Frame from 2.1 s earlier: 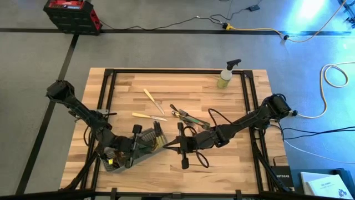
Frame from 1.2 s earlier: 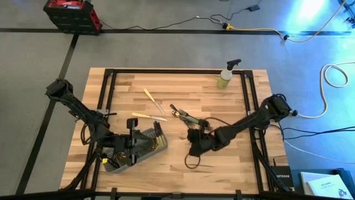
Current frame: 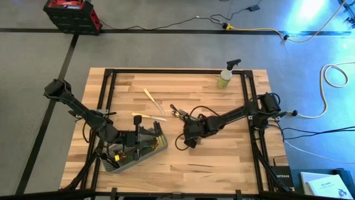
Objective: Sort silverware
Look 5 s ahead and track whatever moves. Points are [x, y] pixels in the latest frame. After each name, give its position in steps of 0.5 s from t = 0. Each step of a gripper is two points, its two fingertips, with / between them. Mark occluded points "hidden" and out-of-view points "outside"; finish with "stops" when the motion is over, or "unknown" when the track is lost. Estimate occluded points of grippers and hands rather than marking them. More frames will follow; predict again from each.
dark metal fork: [187, 124] [189, 127] [190, 133] [191, 141] [189, 136] [186, 132] [184, 127] [182, 124] [180, 124] [179, 123] [176, 121]
robot's left gripper: [158, 136]/[157, 140] [158, 136]/[158, 140] [158, 136]/[158, 140] [158, 138]/[158, 141] [163, 132]/[163, 136] [167, 127]/[165, 131] [172, 126]/[170, 129] [173, 122]/[171, 124] [175, 124]/[173, 126] stops
robot's right gripper: [190, 133]/[192, 130] [190, 132]/[191, 130] [192, 135]/[192, 135] [195, 142]/[195, 142] [199, 141]/[199, 141] [191, 132]/[191, 132] [185, 125]/[185, 125] [182, 124]/[182, 124] [180, 123]/[180, 123] [179, 122]/[179, 122] [176, 120]/[176, 120]

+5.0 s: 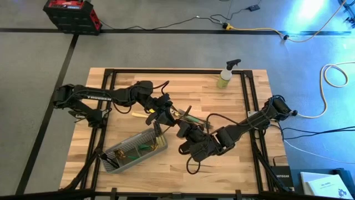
dark metal fork: [176, 121] [175, 121] [173, 122] [170, 123] [168, 124] [140, 131] [122, 145] [115, 154] [112, 158] stops
robot's left gripper: [175, 124]/[174, 126] [175, 125]/[174, 126] [174, 125]/[174, 125] [174, 126]/[174, 126] [167, 127]/[167, 127] [141, 129]/[141, 129] [127, 147]/[127, 147] [118, 157]/[118, 157] [110, 161]/[110, 161] [112, 160]/[112, 160] [112, 157]/[112, 157]
robot's right gripper: [176, 120]/[176, 120] [175, 120]/[175, 120] [175, 120]/[175, 120] [180, 125]/[178, 124] [187, 139]/[185, 137] [190, 145]/[189, 141] [181, 146]/[181, 139] [157, 150]/[156, 140] [152, 146]/[150, 137] [154, 154]/[153, 145] [155, 157]/[153, 147]

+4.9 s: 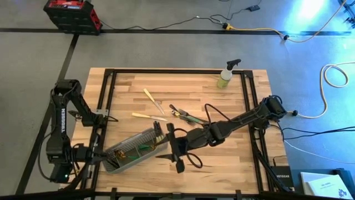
robot's left gripper: [112, 157]/[112, 157] [112, 158]/[111, 159] [113, 156]/[111, 162] [117, 148]/[117, 156] [112, 155]/[111, 163] [114, 155]/[113, 163] [126, 159]/[126, 168] [138, 173]/[136, 181] [139, 170]/[137, 177] [129, 168]/[128, 175] [115, 159]/[115, 166]
robot's right gripper: [155, 157]/[154, 148] [155, 156]/[153, 147] [155, 156]/[154, 147] [153, 166]/[150, 157] [141, 163]/[137, 160] [129, 158]/[126, 158] [141, 158]/[139, 157] [165, 152]/[163, 150] [170, 153]/[169, 151] stops

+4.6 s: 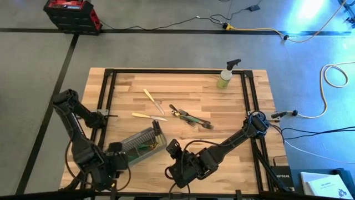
robot's left gripper: [125, 164]/[124, 171] [115, 160]/[115, 167] [121, 156]/[121, 164] [134, 157]/[133, 164] [123, 153]/[123, 160] [117, 156]/[117, 163] [112, 161]/[112, 168] [131, 157]/[130, 165] [147, 153]/[146, 160] [163, 162]/[161, 167] [161, 163]/[159, 169]
robot's right gripper: [171, 153]/[169, 151] [171, 153]/[169, 151] [171, 153]/[169, 151] [171, 155]/[170, 153] [171, 155]/[170, 153] [171, 156]/[170, 154] [172, 156]/[171, 154] [189, 148]/[189, 147] [185, 133]/[185, 133] [186, 126]/[186, 126] [196, 124]/[196, 124]

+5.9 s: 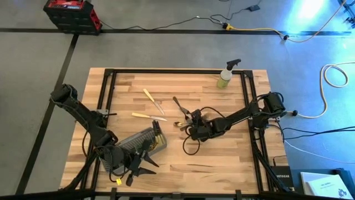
dark metal fork: [183, 111] [185, 111] [187, 112] [188, 113] [188, 114] [188, 114] [188, 113] [188, 118] [187, 124] [192, 128] [192, 128]
dark metal fork: [195, 122] [195, 120] [195, 119] [195, 119] [195, 119] [195, 119] [195, 119] [195, 117] [195, 115] [194, 108] [194, 108]
dark metal fork: [195, 116] [195, 116] [195, 116] [195, 116] [195, 116] [195, 116] [195, 116] [194, 116] [194, 117] [192, 128] [192, 128]
green-handled gold spoon: [188, 124] [188, 124] [187, 123] [187, 123] [187, 123] [187, 123] [187, 123] [185, 125] [181, 126] [165, 134] [165, 134]
robot's left gripper: [159, 167]/[156, 172] [159, 167]/[156, 172] [159, 167]/[156, 172] [159, 167]/[156, 172] [158, 167]/[156, 172] [158, 167]/[156, 172] [158, 167]/[156, 172] [158, 166]/[156, 171] [135, 148]/[133, 155] [104, 167]/[100, 172] [97, 192]/[96, 197]
robot's right gripper: [194, 124]/[192, 119] [192, 126]/[191, 122] [192, 128]/[191, 123] [192, 131]/[191, 126] [192, 129]/[192, 126] [190, 131]/[190, 128] [191, 129]/[191, 126] [189, 127]/[189, 126] [190, 134]/[190, 134] stops

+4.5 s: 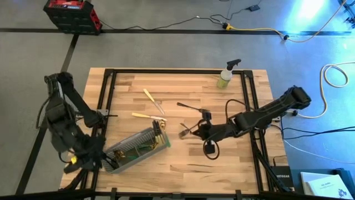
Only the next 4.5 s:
gray cutlery basket: [134, 149] [134, 149] [136, 146] [139, 139] [139, 139] [139, 139] [154, 134] [168, 129] [174, 127] [174, 127]
dark metal fork: [108, 159] [108, 159] hidden hidden [115, 146] [115, 146] [130, 143] [145, 140] [152, 138] [152, 138]
dark metal fork: [192, 128] [192, 128] [192, 128] [192, 128] [192, 128] [192, 128] [200, 126] [208, 124] [212, 123] [212, 124]
dark metal fork: [192, 128] [192, 128] [192, 128] [192, 128] [192, 128] [192, 128] [200, 126] [208, 124] [212, 123] [212, 124]
green-handled gold spoon: [165, 134] [165, 134] [166, 133] [169, 132] [169, 132] [169, 132] [181, 125] [194, 119] [200, 114] hidden
robot's left gripper: [104, 167]/[100, 172] [97, 192]/[96, 197] [102, 169]/[104, 173] [121, 159]/[123, 163] [103, 174]/[104, 179] [97, 152]/[99, 156] [113, 150]/[115, 154] [140, 147]/[141, 151] [153, 151]/[154, 155] [149, 158]/[149, 163]
robot's right gripper: [192, 134]/[192, 134] [192, 133]/[192, 133] [192, 132]/[192, 132] [192, 136]/[192, 136] [193, 137]/[193, 137] [192, 137]/[192, 137] [192, 139]/[192, 139] [203, 142]/[203, 142] [193, 147]/[193, 147] [172, 141]/[172, 141]

